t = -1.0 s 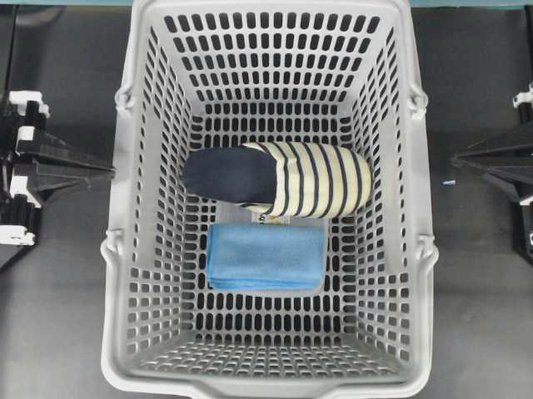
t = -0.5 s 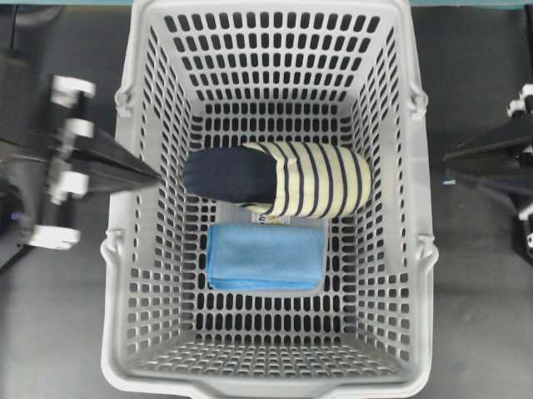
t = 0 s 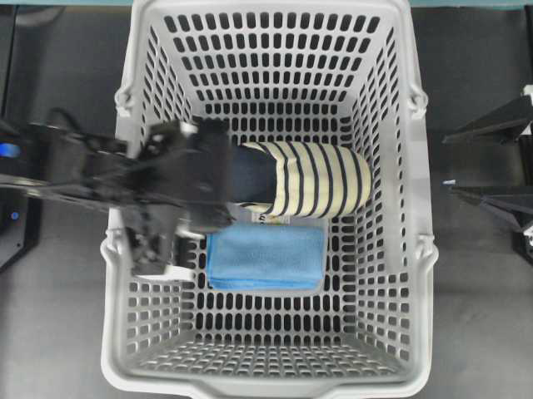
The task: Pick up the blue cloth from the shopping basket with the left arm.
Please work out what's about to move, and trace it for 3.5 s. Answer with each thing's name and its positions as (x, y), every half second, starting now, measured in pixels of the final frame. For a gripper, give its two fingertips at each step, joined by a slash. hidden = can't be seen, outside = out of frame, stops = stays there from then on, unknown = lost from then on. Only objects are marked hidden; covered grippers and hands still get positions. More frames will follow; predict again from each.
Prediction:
blue cloth: (265, 257) (265, 257) (263, 257) (261, 253) (260, 245) (259, 238) stops
robot's left gripper: (257, 215)/(256, 230) (301, 225)/(294, 286) (291, 237)/(285, 291) (293, 256)/(292, 266) (299, 229)/(297, 243) stops

